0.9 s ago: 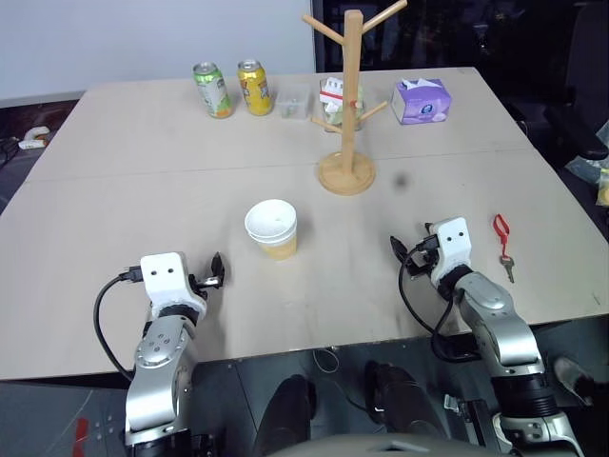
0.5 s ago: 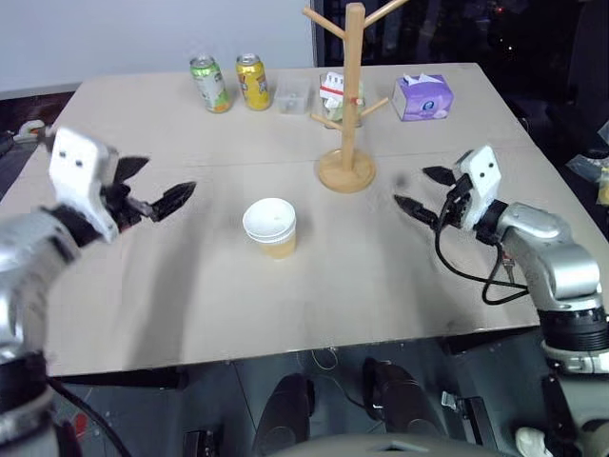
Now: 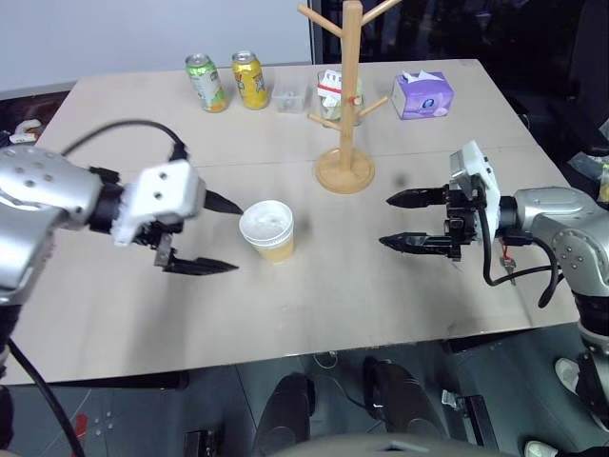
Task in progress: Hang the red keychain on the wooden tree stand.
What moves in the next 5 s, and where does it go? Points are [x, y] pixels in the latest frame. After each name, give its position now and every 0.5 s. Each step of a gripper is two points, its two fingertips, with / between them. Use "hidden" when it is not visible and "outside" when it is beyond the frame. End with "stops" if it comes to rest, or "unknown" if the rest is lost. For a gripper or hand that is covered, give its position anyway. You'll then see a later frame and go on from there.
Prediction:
white and orange paper cup: [271, 229] [269, 230] [265, 224] [114, 183] [89, 177] [107, 177] stops
red keychain with key: [504, 247] [504, 247] [504, 247] [504, 247] [504, 247] [504, 247] [504, 247] [504, 247] [504, 247] [504, 245] [484, 241]
left gripper: [244, 212]/[239, 268] [273, 226]/[257, 274] [261, 230]/[264, 248] [123, 186]/[128, 192] [102, 177]/[106, 180] [120, 179]/[127, 181] [59, 116]/[115, 126] [287, 170]/[302, 212] [344, 182]/[358, 227] [354, 185]/[368, 230] [344, 179]/[361, 223]
right gripper: [379, 240]/[386, 201] [364, 244]/[374, 200] [356, 235]/[368, 191] [336, 222]/[349, 179] [332, 217]/[346, 175] [331, 216]/[348, 174] [333, 214]/[350, 173] [451, 225]/[481, 202] [473, 233]/[502, 222] [482, 236]/[497, 231] [476, 240]/[482, 237]

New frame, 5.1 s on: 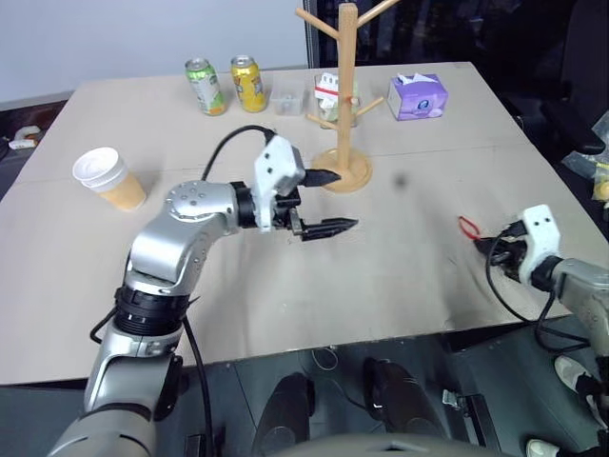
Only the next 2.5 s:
red keychain with key: [479, 240] [421, 181] [364, 123] [360, 122] [356, 121] [352, 121]
left gripper: [342, 177]/[359, 221] [306, 142]/[336, 176] [270, 108]/[313, 130] [269, 102]/[313, 125] stops
right gripper: [474, 241]/[479, 238] [418, 185]/[423, 181] [362, 129]/[367, 124] [359, 131]/[371, 122] [355, 136]/[375, 122] [352, 140]/[380, 123]

